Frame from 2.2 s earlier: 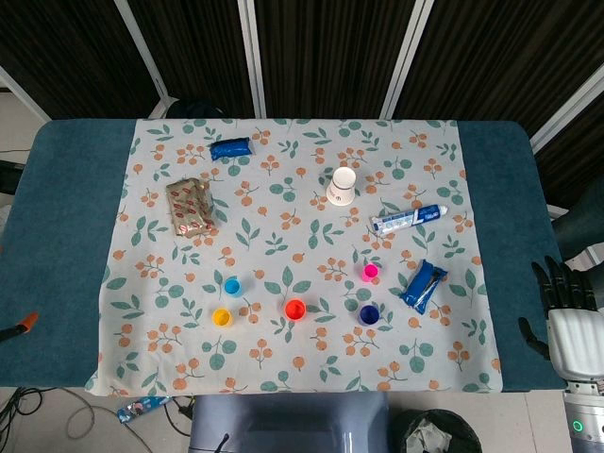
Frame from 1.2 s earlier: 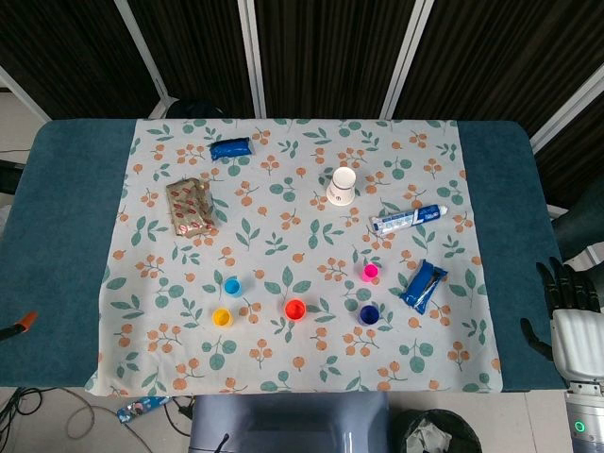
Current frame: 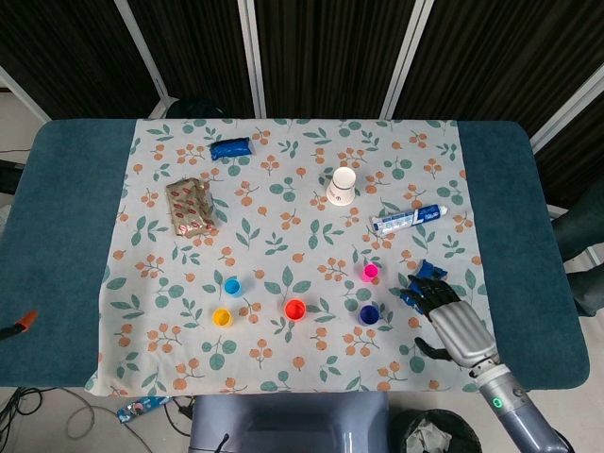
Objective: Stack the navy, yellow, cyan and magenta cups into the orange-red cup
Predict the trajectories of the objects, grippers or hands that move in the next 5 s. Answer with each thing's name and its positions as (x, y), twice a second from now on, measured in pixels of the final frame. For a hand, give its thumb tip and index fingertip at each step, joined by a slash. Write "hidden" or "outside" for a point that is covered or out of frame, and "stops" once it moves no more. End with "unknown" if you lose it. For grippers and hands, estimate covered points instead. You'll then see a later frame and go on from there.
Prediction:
navy cup: (368, 315) (368, 315) (368, 315) (368, 315) (368, 315) (367, 316) (361, 312) (332, 306) (303, 306) (296, 307) (297, 309)
right robot hand: (416, 339)/(400, 291) (382, 339)/(367, 302) (373, 334)/(360, 302) (374, 330)/(362, 301) (373, 328)/(363, 303) (372, 327)/(363, 305) (365, 323)/(356, 302) (337, 318)/(326, 296) (307, 317)/(296, 295) (301, 318)/(289, 297) (305, 321)/(285, 284)

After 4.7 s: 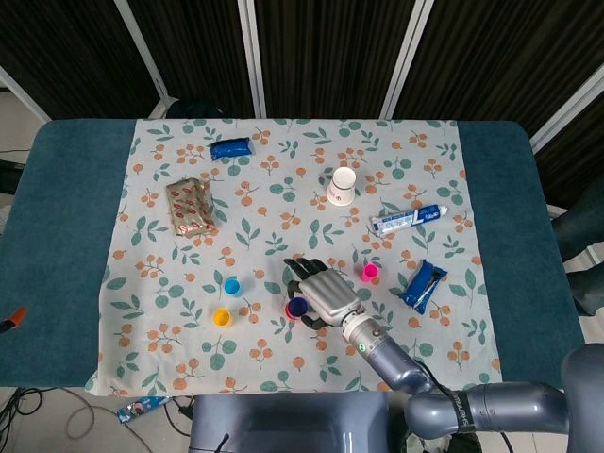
left robot hand: (25, 308)/(0, 243) (25, 308)/(0, 243) (29, 309)/(1, 244) (45, 313)/(11, 246) (79, 313)/(67, 245) (143, 320)/(167, 258) (181, 337)/(218, 288) (199, 338)/(234, 299) (206, 333)/(233, 303) (212, 327)/(234, 303) (214, 326)/(234, 304)
right robot hand: (303, 318)/(291, 297) (306, 323)/(281, 275) (365, 308)/(348, 256) (460, 322)/(459, 266) (485, 324)/(493, 271) (485, 323)/(495, 270) (488, 322)/(499, 269) stops

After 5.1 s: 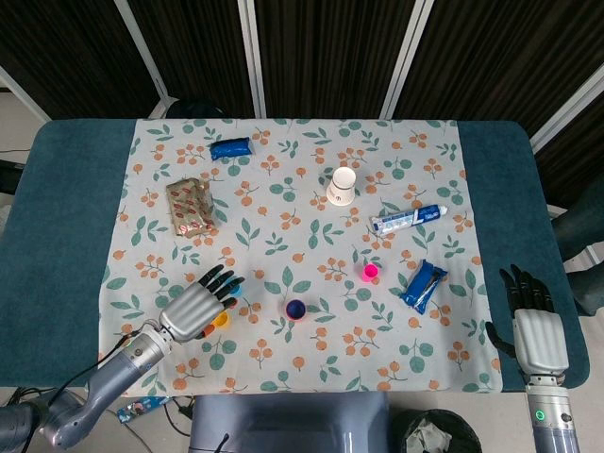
yellow cup: (221, 319) (221, 319) (232, 311) (263, 296) (289, 304) (296, 308) stops
left robot hand: (214, 326)/(234, 304) (214, 326)/(232, 305) (225, 319)/(241, 299) (255, 305)/(273, 282) (281, 311)/(300, 290) (288, 314)/(307, 294) (283, 315)/(311, 287) (265, 308)/(306, 263) (235, 293)/(270, 245) (212, 293)/(237, 251) (219, 296)/(238, 265)

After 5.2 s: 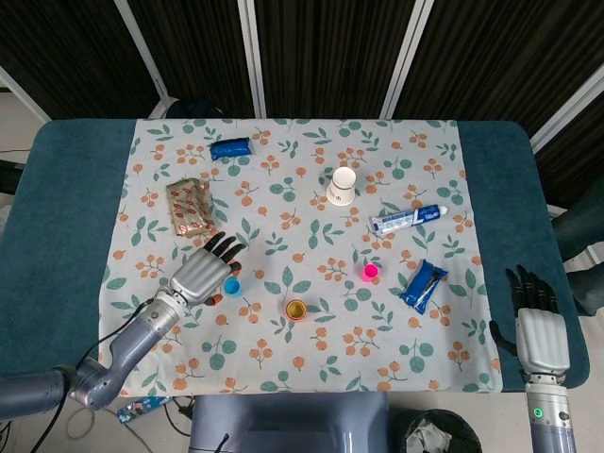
cyan cup: (233, 287) (233, 287) (234, 288) (242, 289) (275, 298) (293, 307) stops
left robot hand: (222, 297)/(239, 271) (228, 297)/(243, 274) (230, 297)/(244, 275) (238, 298)/(252, 276) (269, 307)/(287, 285) (286, 316)/(305, 295) (288, 317)/(307, 296) (283, 318)/(316, 281) (240, 299)/(270, 244) (168, 292)/(176, 231) (92, 301)/(75, 239)
right robot hand: (492, 322)/(507, 270) (494, 321)/(510, 269) (494, 320)/(512, 268) (494, 319)/(512, 268) (495, 319)/(512, 268) (497, 319)/(516, 268) (499, 320)/(517, 267) (499, 320)/(517, 268) (495, 323)/(510, 271) (474, 321)/(482, 268) (444, 316)/(444, 260)

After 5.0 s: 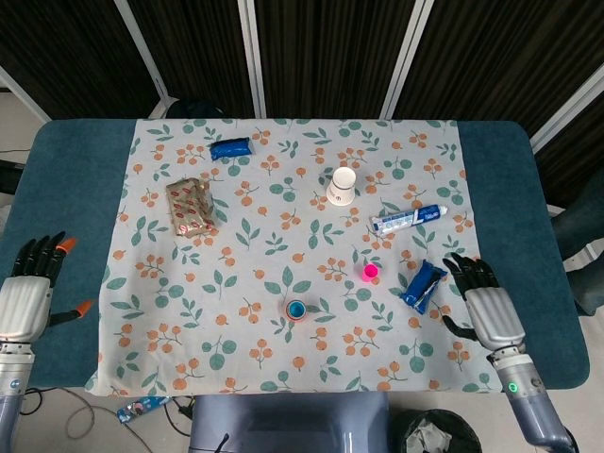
magenta cup: (370, 273) (370, 273) (370, 273) (370, 273) (370, 273) (370, 273) (368, 273) (353, 289) (330, 298) (312, 301) (302, 301)
left robot hand: (92, 301)/(75, 239) (72, 294)/(53, 232) (71, 293)/(52, 232) (71, 293)/(53, 232) (71, 293)/(52, 233) (71, 293)/(51, 233) (69, 293)/(48, 232) (69, 293)/(48, 233) (69, 293)/(49, 233) stops
right robot hand: (444, 316)/(444, 260) (408, 296)/(399, 245) (387, 290)/(379, 251) (377, 285)/(371, 256) (373, 280)/(369, 260) (371, 280)/(367, 263) (369, 280)/(366, 264) (356, 296)/(351, 278) (334, 306)/(329, 288) (315, 309)/(310, 291) (306, 309)/(300, 291)

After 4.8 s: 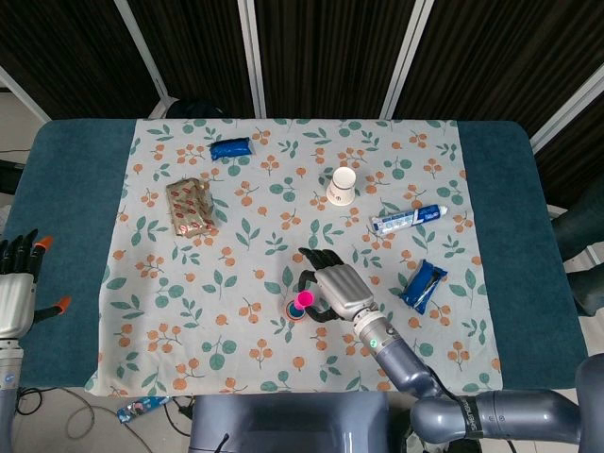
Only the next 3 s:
magenta cup: (304, 300) (300, 303) (299, 308) stops
right robot hand: (307, 308)/(301, 290) (304, 310)/(297, 293) (303, 315)/(297, 296) (305, 315)/(297, 293) (313, 317)/(297, 275) (352, 301)/(335, 250) (457, 318)/(451, 265)

